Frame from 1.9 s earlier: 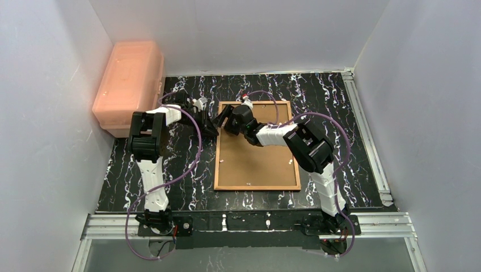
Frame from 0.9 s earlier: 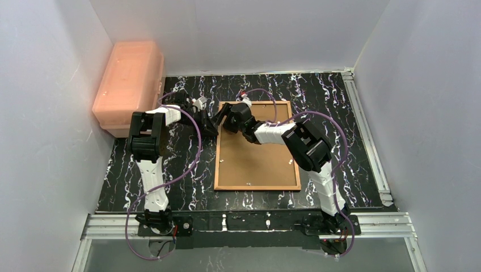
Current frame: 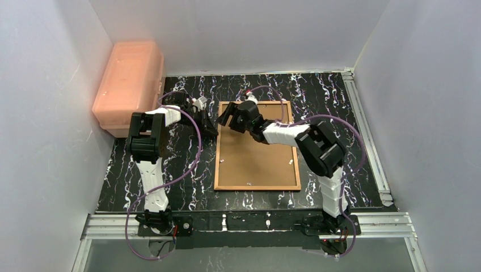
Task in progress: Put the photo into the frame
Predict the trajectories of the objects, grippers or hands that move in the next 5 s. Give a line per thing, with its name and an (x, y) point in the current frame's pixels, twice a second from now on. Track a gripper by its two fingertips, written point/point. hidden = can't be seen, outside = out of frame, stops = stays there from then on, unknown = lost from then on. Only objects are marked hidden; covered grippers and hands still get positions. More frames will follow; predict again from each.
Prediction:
wooden picture frame: (256, 145) (256, 145) (256, 145) (256, 145) (259, 145) (261, 145) (259, 144) (260, 145) (262, 147) stops
robot's left gripper: (219, 134)/(219, 134) (218, 136)/(219, 136) (217, 138)/(219, 137) (219, 128)/(220, 128) (222, 140)/(222, 140) (214, 135)/(218, 135) (212, 124)/(218, 124) (201, 109)/(209, 110) (204, 114)/(207, 114) (205, 140)/(207, 140) (201, 140)/(206, 140)
robot's right gripper: (217, 119)/(230, 124) (250, 112)/(266, 117) (277, 114)/(294, 121) (275, 109)/(291, 114) (270, 105)/(285, 111) (284, 97)/(299, 104) (276, 96)/(289, 104) (256, 98)/(268, 103) (256, 93)/(268, 97) (235, 124)/(245, 126) (226, 143)/(236, 143)

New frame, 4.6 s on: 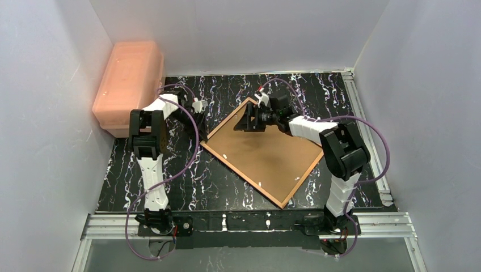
robot's right gripper: (234, 127)/(244, 129) (225, 144)/(235, 143) (219, 156)/(228, 154) (218, 156)/(227, 153) (216, 158)/(226, 155) (216, 159)/(225, 156) (214, 162)/(223, 158) (216, 152)/(226, 150) (217, 154)/(227, 151) (217, 159)/(226, 154) (216, 159)/(226, 155)

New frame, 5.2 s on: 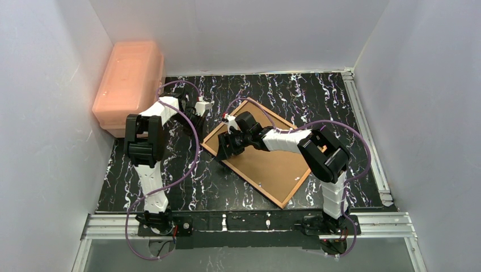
robot's left gripper: (203, 142)/(203, 142) (203, 142)/(203, 142) (203, 142)/(203, 142) (203, 142)/(203, 142) (203, 142)/(204, 142) (203, 143)/(204, 143) (203, 143)/(204, 143) (204, 148)/(205, 148) (210, 130)/(213, 131) (218, 129)/(221, 130) (218, 140)/(218, 140)
robot's right gripper: (215, 160)/(225, 155) (216, 160)/(225, 155) (216, 161)/(225, 156) (217, 162)/(226, 157) (217, 162)/(225, 158) (217, 161)/(226, 157) (216, 162)/(225, 160) (224, 145)/(235, 145) (241, 118)/(257, 119) (286, 134)/(306, 141) (297, 140)/(317, 149)

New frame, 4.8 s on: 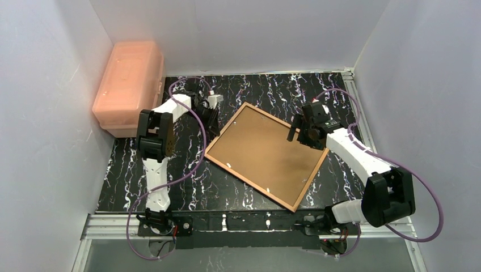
wooden picture frame: (268, 153) (268, 156) (267, 156) (262, 156) (254, 156) stops
robot's left gripper: (219, 135)/(220, 135) (214, 146)/(214, 146) (209, 130)/(212, 130) (212, 142)/(214, 142) (207, 157)/(207, 157) (200, 149)/(203, 149) (204, 147)/(204, 147) stops
robot's right gripper: (290, 139)/(311, 146) (307, 151)/(327, 161) (309, 148)/(326, 160) (304, 139)/(320, 151) (290, 126)/(305, 136) (282, 112)/(300, 118) (224, 120)/(237, 120) (202, 133)/(213, 132) (201, 137)/(211, 134) (200, 142)/(210, 139) (199, 144)/(209, 141)

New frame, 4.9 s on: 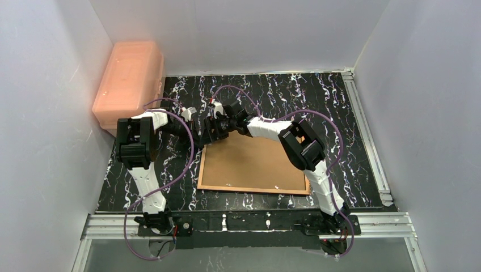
robot's left gripper: (204, 147)/(204, 147) (204, 147)/(204, 147) (204, 147)/(204, 147) (204, 147)/(204, 147) (204, 148)/(204, 147) (204, 148)/(204, 148) (204, 148)/(204, 148) (202, 150)/(202, 150) (196, 158)/(196, 158) (201, 165)/(201, 165) (210, 176)/(210, 176)
robot's right gripper: (199, 144)/(209, 140) (199, 145)/(209, 141) (200, 144)/(208, 141) (201, 144)/(208, 141) (200, 145)/(208, 142) (200, 147)/(206, 143) (199, 146)/(206, 142) (217, 132)/(230, 128) (293, 125)/(312, 133) (288, 123)/(304, 133) (272, 102)/(287, 109)

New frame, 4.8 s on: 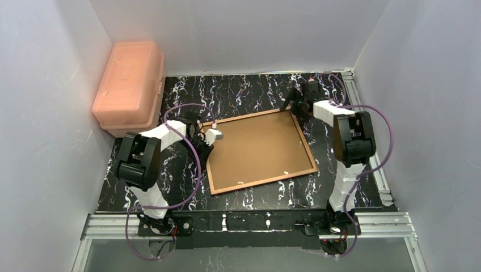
wooden picture frame: (256, 148) (253, 147) (253, 147) (253, 147) (254, 156) (254, 160) (252, 153) (251, 145) stops
robot's left gripper: (206, 169)/(206, 169) (213, 163)/(215, 164) (203, 125)/(205, 125) (207, 130)/(208, 131) (205, 144)/(205, 144) (204, 152)/(204, 152) (204, 152)/(204, 152) (204, 162)/(205, 162) (202, 148)/(204, 148) (205, 151)/(206, 150) (207, 153)/(208, 152)
robot's right gripper: (280, 109)/(295, 118) (266, 90)/(283, 95) (280, 127)/(297, 136) (273, 157)/(291, 166) (274, 154)/(292, 162) (285, 158)/(304, 167) (284, 155)/(302, 165) (276, 126)/(293, 135) (269, 118)/(287, 125) (224, 138)/(240, 141) (209, 149)/(224, 152)

